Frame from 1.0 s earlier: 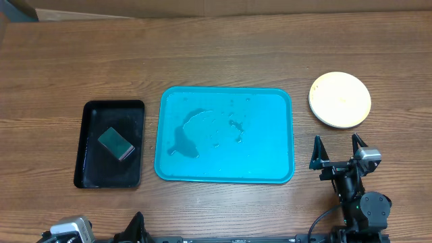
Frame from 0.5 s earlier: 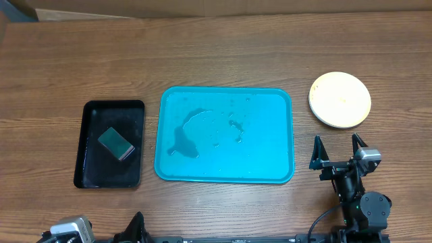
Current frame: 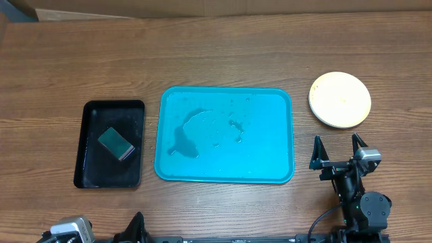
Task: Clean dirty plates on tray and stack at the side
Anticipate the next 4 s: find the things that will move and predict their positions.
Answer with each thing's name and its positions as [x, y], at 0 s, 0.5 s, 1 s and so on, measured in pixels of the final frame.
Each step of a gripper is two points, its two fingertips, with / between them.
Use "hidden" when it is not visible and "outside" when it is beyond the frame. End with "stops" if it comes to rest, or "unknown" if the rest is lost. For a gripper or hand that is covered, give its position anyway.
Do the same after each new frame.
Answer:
robot's left gripper: [93, 222]/[140, 214] [109, 175]/[152, 178] [123, 149]/[161, 155] [120, 138]/[158, 142] [118, 144]/[153, 142] stops

